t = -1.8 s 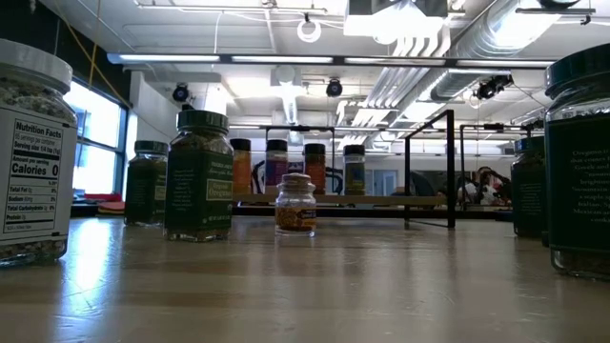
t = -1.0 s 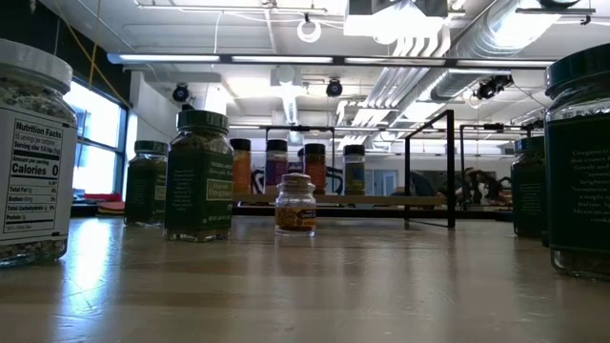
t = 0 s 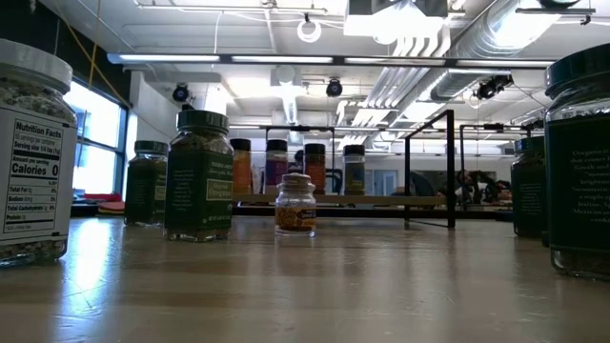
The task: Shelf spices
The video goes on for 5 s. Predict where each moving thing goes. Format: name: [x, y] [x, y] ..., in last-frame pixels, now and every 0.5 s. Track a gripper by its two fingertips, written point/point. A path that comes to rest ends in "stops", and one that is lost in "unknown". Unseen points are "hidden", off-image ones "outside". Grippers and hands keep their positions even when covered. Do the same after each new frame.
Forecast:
white-capped spice jar: hidden hidden hidden hidden hidden [241, 78] [244, 111] [246, 145] [246, 158] stops
robot's left gripper: outside outside outside outside outside [271, 78]/[271, 66] [269, 127]/[269, 118] [265, 135]/[262, 127] [268, 141]/[265, 134] [262, 139]/[260, 133] [233, 118]/[244, 106]
robot's right gripper: outside outside outside outside/[360, 7] outside/[391, 19] outside/[398, 7] outside/[406, 1] outside outside outside outside

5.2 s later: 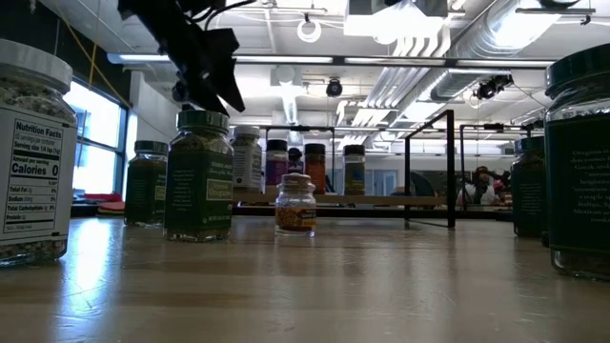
white-capped spice jar: [245, 159] [252, 159] [259, 159] [260, 159] [260, 159] [260, 159] [260, 159] [259, 159] stops
robot's left gripper: [229, 119]/[243, 111] [240, 132]/[258, 131] [240, 130]/[259, 128] [248, 105]/[256, 95] [247, 109]/[252, 96] [222, 72]/[229, 54] [243, 115]/[256, 105] [241, 134]/[256, 129] [236, 136]/[248, 134] [227, 130]/[237, 134] [227, 125]/[244, 122]
robot's right gripper: outside/[386, 5] outside/[380, 16] outside/[382, 16] outside/[383, 17] [316, 1]/[333, 35] [288, 99]/[305, 115] [293, 149]/[295, 147] [279, 156]/[279, 156] [268, 155]/[270, 163] [260, 151]/[264, 161] [314, 129]/[322, 137]

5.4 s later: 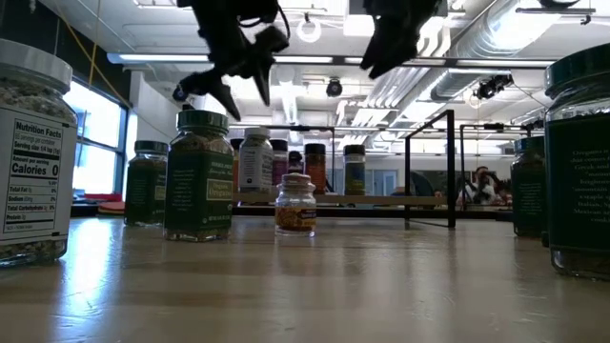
white-capped spice jar: [255, 161] [255, 161] [255, 161] [253, 160] [251, 158] [246, 152] [236, 156] [234, 162] stops
robot's left gripper: [239, 120]/[266, 107] [242, 100]/[269, 89] [245, 138]/[273, 132] [241, 143]/[268, 139] [244, 144]/[264, 140] [247, 132]/[251, 128] [242, 135]/[236, 133] [241, 136]/[234, 134] [240, 146]/[232, 145] [238, 146]/[230, 144] [234, 146]/[229, 145]
robot's right gripper: [362, 69]/[370, 78] [384, 64]/[386, 71] [384, 67]/[385, 73] stops

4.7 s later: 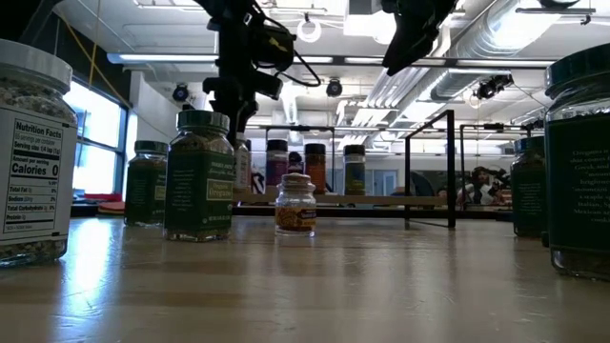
robot's left gripper: [237, 146]/[231, 144] [233, 146]/[229, 145] [233, 147]/[230, 145] [238, 140]/[236, 138] [240, 132]/[237, 129] [242, 90]/[247, 85] [228, 35]/[244, 17] [157, 25]/[169, 4] [81, 45]/[80, 22] outside outside
robot's right gripper: [383, 68]/[388, 75] [383, 65]/[386, 75] [383, 65]/[386, 75] [383, 65]/[387, 75] [383, 65]/[387, 75] [383, 65]/[387, 75] [381, 58]/[383, 71] [359, 34]/[366, 55] outside/[332, 8] outside/[321, 12] outside/[323, 7]

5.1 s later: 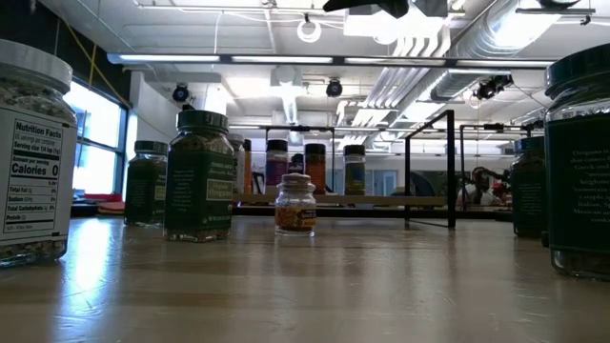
white-capped seasoning jar: hidden hidden hidden hidden [99, 13] [148, 53] [229, 118] [277, 160] [275, 166] stops
robot's left gripper: outside outside outside outside outside [242, 40]/[239, 28] [272, 131]/[268, 130] [280, 137]/[276, 138] [279, 138]/[275, 140] [275, 139]/[272, 141] [272, 140]/[271, 140]
robot's right gripper: outside/[324, 7] outside/[323, 8] outside/[324, 8] outside/[324, 9] outside/[325, 8] outside/[396, 9] outside/[411, 7] outside/[418, 12] stops

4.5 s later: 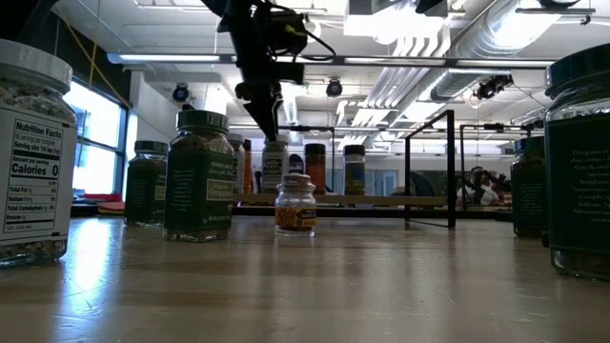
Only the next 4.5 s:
robot's left gripper: [275, 139]/[272, 141] [272, 140]/[271, 140] [271, 140]/[270, 140] [273, 136]/[273, 136] [271, 118]/[271, 118] [257, 47]/[261, 30] outside outside outside outside
robot's right gripper: outside/[418, 13] outside/[417, 13] outside/[416, 13] outside/[416, 13] outside/[416, 13] outside/[408, 7] outside outside/[322, 5] outside outside

